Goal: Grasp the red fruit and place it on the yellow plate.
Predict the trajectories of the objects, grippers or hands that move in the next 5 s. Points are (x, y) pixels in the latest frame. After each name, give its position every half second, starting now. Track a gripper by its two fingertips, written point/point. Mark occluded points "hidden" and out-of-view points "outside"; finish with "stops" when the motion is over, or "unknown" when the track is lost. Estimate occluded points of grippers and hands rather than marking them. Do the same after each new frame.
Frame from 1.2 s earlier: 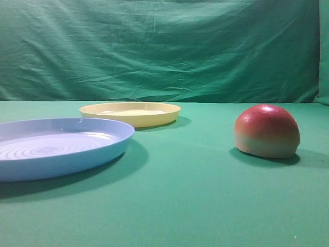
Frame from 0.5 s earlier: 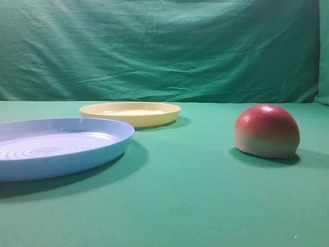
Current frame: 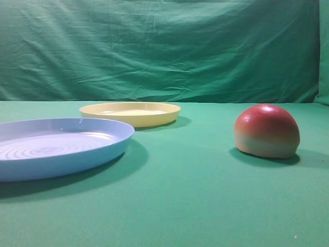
red fruit: (267, 131) (267, 131) (267, 131) (267, 131) (267, 131) (267, 131) (265, 130) (239, 104) (173, 44) (139, 84) (124, 104)
black robot gripper: outside outside outside outside outside (273, 93)/(318, 83) (232, 139)/(284, 129) (212, 120)/(251, 112) (153, 51)/(180, 49) (121, 82)/(149, 79) (114, 55)/(150, 52)

